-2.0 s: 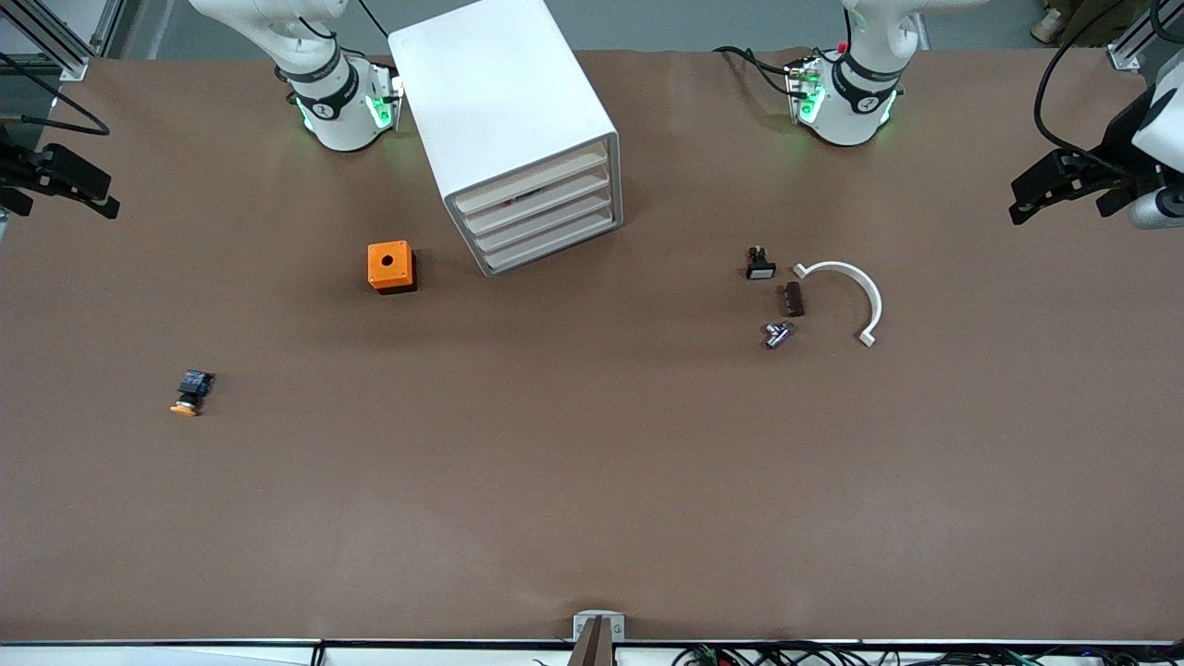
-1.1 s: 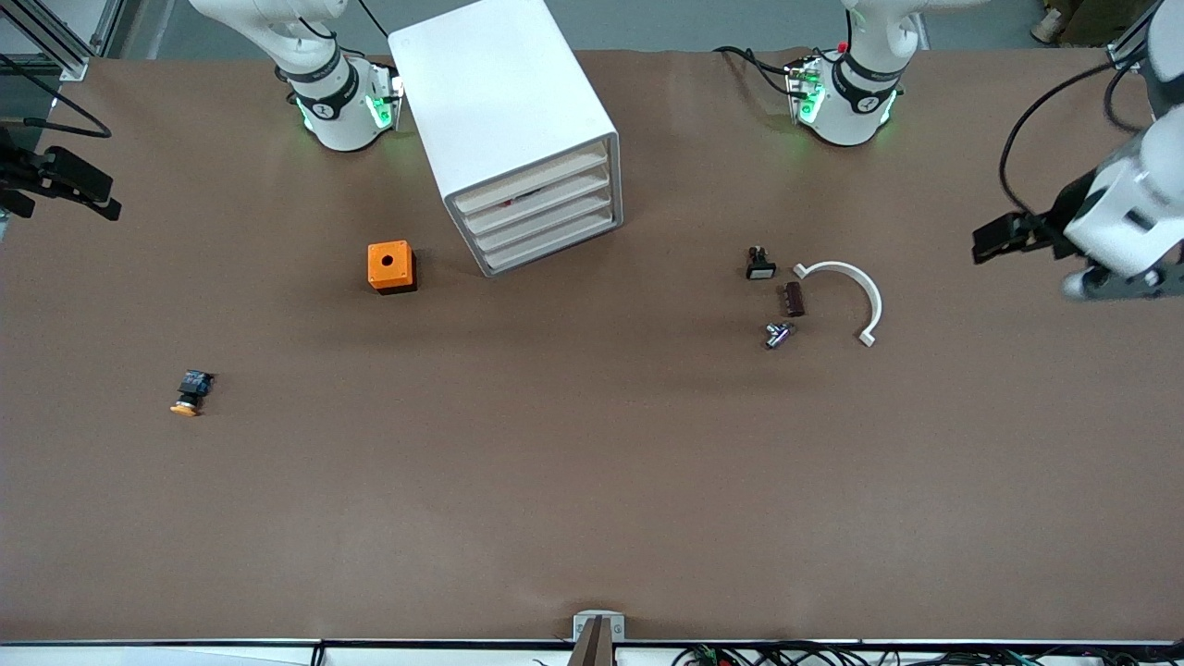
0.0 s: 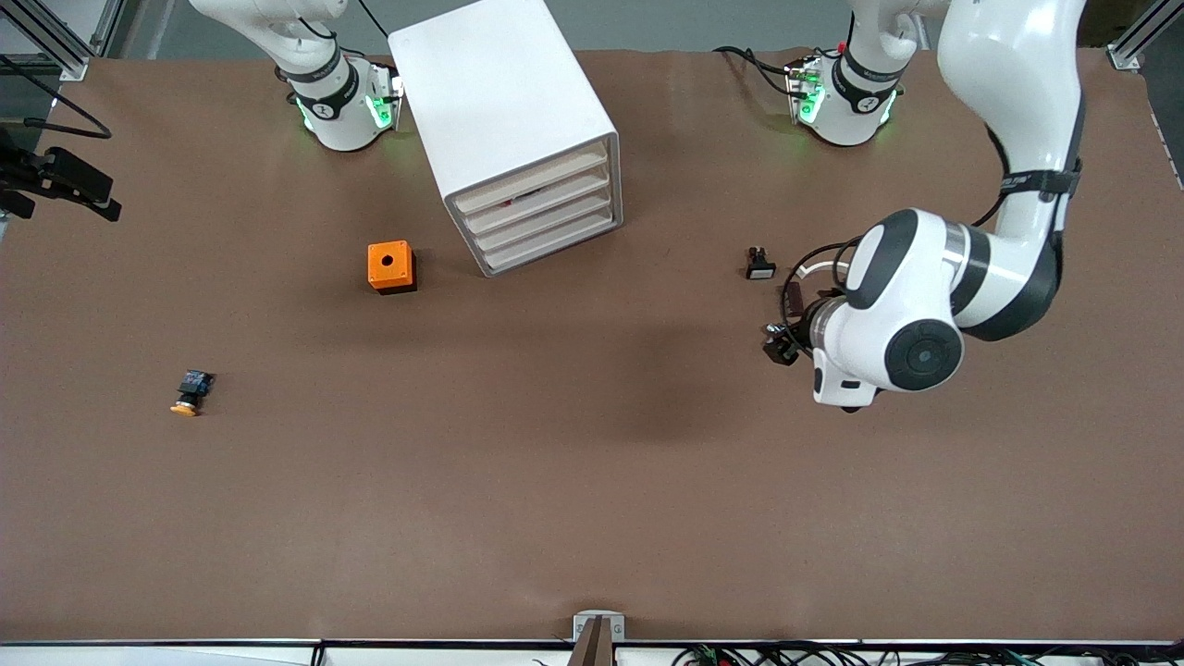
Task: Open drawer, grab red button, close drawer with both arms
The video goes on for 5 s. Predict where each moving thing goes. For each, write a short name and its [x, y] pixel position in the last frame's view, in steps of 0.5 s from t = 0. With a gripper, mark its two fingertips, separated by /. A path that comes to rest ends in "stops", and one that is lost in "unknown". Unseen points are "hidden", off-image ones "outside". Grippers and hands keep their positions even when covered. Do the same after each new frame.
red push button: hidden hidden hidden hidden hidden hidden hidden [543, 223] [556, 249] stops
white drawer: [524, 161] [524, 161] [524, 161] [524, 161] [524, 161] [524, 161] [526, 168] [541, 200] [554, 226] stops
robot's left gripper: [775, 335]/[819, 297] [729, 330]/[750, 278] [644, 288]/[651, 241] [599, 248]/[597, 208] [582, 219]/[578, 182] [572, 200]/[570, 179] [571, 193]/[570, 187] [594, 233]/[593, 227] [607, 259]/[606, 253] [623, 292]/[622, 264] [689, 354]/[702, 302]
robot's right gripper: [36, 212]/[116, 214] [36, 212]/[117, 214] [37, 212]/[118, 214] [38, 212]/[118, 214] [38, 212]/[118, 214] [38, 212]/[118, 214] [38, 212]/[118, 214] [97, 211]/[170, 225] [240, 231]/[301, 264] [367, 217]/[419, 256] [474, 217]/[513, 261]

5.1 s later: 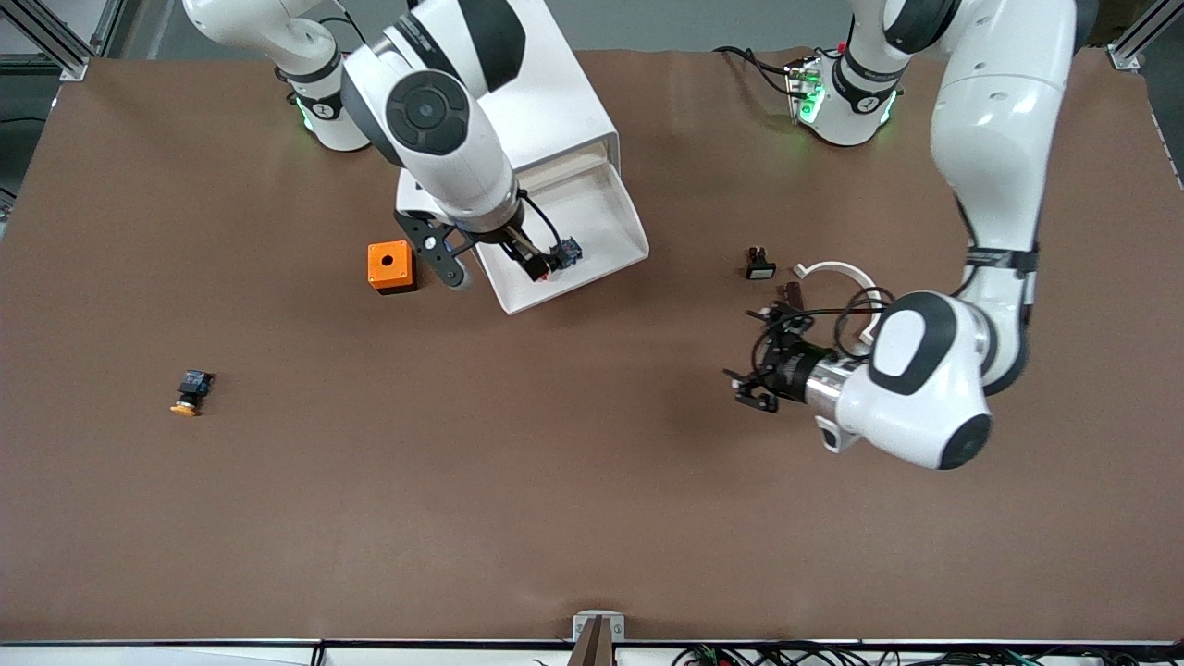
red push button: [557, 257] [557, 257] [557, 257] [557, 257] [557, 259] [558, 262] [559, 261] [511, 266] [426, 276] [292, 314] [217, 364]
robot's left gripper: [721, 367]/[741, 313] [831, 384]/[866, 335] [892, 382]/[943, 343] [946, 370]/[1009, 343] [964, 341]/[1033, 321] [952, 329]/[1023, 311] [932, 318]/[1004, 303] [818, 348]/[885, 334] [697, 360]/[754, 350] [637, 365]/[688, 349] [580, 323]/[630, 310]
robot's right gripper: [493, 221]/[530, 265] [521, 234]/[554, 278] [530, 233]/[562, 275] [533, 233]/[565, 274] [540, 237]/[571, 276] [548, 248]/[567, 270] [552, 252]/[567, 271] [529, 251]/[546, 272] [421, 257]/[445, 275] [252, 303]/[281, 311] [202, 362]/[229, 362]

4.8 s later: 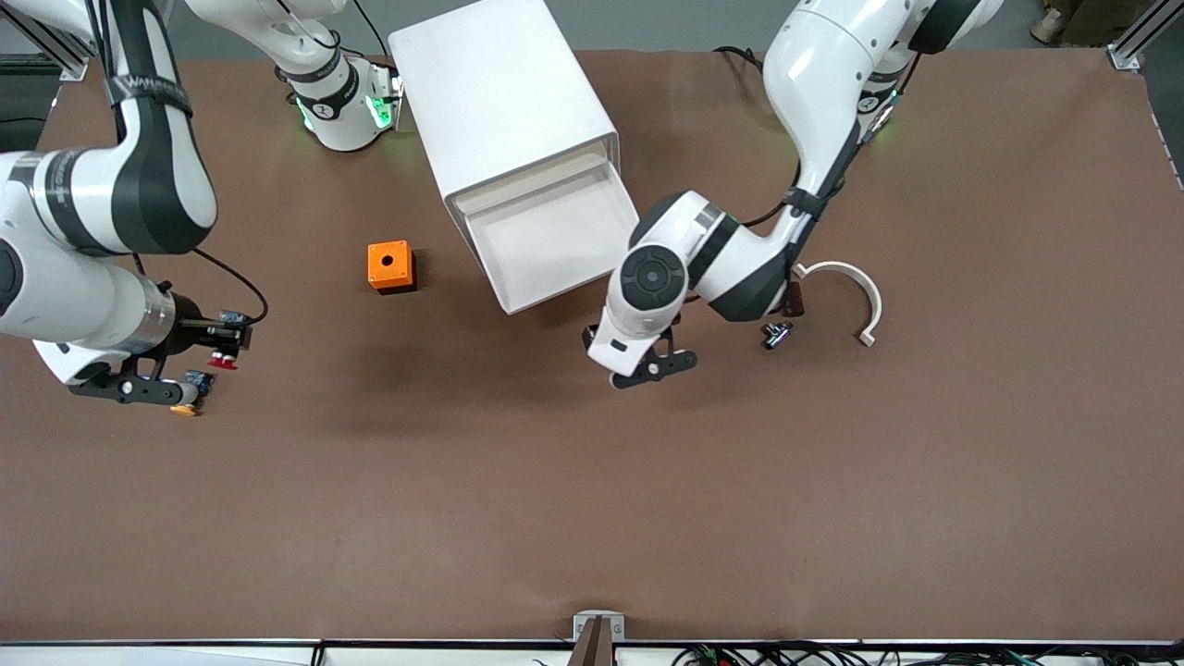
red push button: [228, 344] [206, 385] [216, 396] [233, 398] [243, 395] stops
white drawer: [557, 233] [551, 226] [538, 197] [528, 173] [524, 162] stops
robot's left gripper: [602, 342]/[652, 327] [560, 300]/[609, 287] [559, 259]/[606, 247] [540, 233]/[587, 221] [531, 221]/[577, 208] [554, 269]/[600, 249] [675, 368]/[722, 336] [790, 391]/[842, 357] [921, 354]/[984, 327] [1005, 289]/[1080, 274] [988, 248]/[1064, 236]
robot's right gripper: [215, 339]/[245, 342] [193, 382]/[220, 381] [204, 396]/[228, 396] [220, 399]/[243, 399] [230, 394]/[253, 395] [224, 393]/[259, 394] [193, 377]/[246, 382] [145, 323]/[212, 327] [79, 285]/[157, 291] [40, 280]/[118, 288] [33, 283]/[112, 292]

